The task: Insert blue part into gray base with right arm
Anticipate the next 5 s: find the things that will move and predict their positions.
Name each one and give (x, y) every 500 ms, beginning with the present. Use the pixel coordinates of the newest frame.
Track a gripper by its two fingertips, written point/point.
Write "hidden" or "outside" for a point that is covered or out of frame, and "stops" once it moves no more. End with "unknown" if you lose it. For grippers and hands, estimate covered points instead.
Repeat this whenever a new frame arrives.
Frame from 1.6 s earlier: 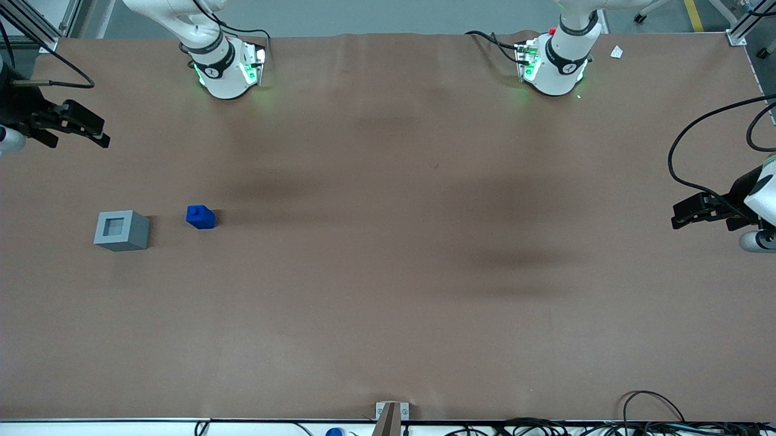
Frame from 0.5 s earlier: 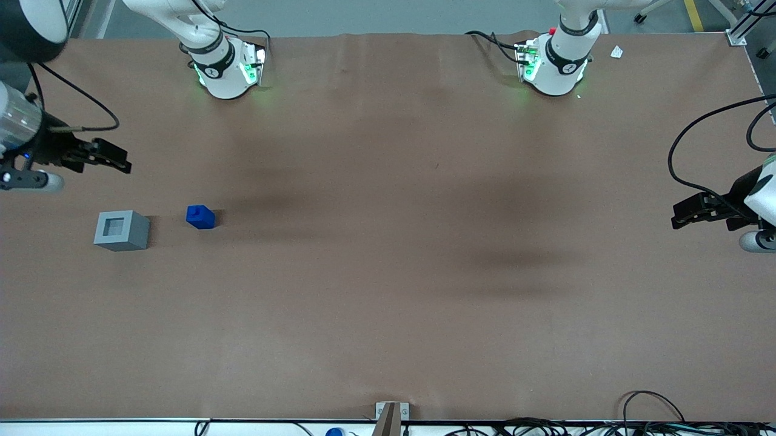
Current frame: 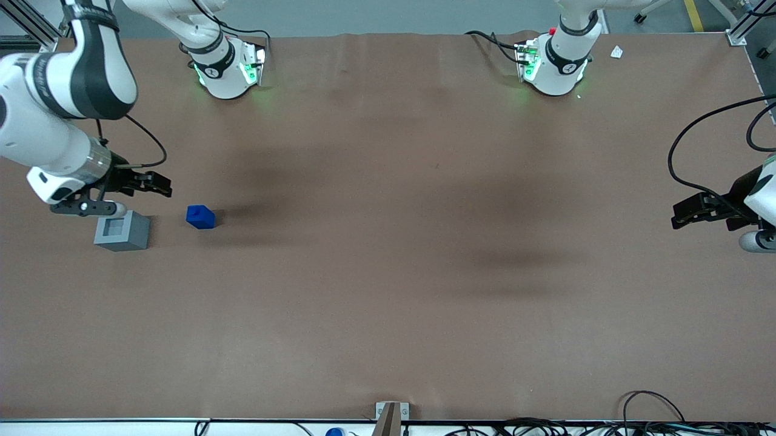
blue part: (201, 217) (201, 217) (201, 217) (201, 217) (190, 220) (146, 221) (112, 222) (105, 223) stops
gripper: (135, 193)/(169, 193) (159, 203)/(188, 204) (175, 214)/(202, 214) (186, 213)/(207, 213) (181, 214)/(198, 215) (130, 216)/(147, 217) (98, 217)/(116, 218) (90, 219)/(108, 220) stops

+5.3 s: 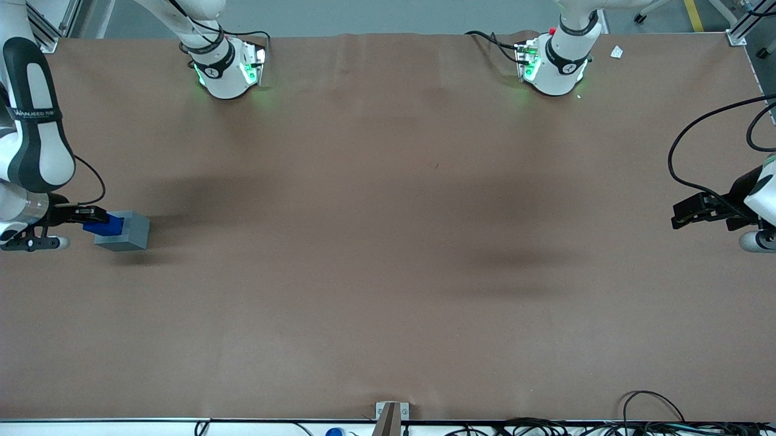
gripper: (89, 221)/(107, 220) (91, 222)/(109, 220) (91, 221)/(109, 220) (92, 219)/(110, 218) (92, 219)/(109, 218) (92, 219)/(109, 218) (92, 219)/(109, 218) (94, 222)/(111, 221) (94, 223)/(113, 221) (80, 221)/(113, 218) (70, 212)/(106, 212)

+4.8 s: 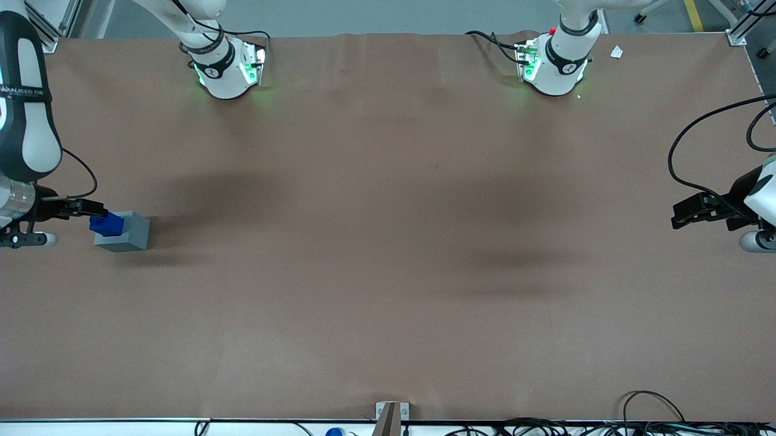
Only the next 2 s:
gripper: (71, 216)/(106, 214) (73, 201)/(111, 202) (85, 181)/(126, 181) (75, 152)/(118, 153) (56, 131)/(102, 132)

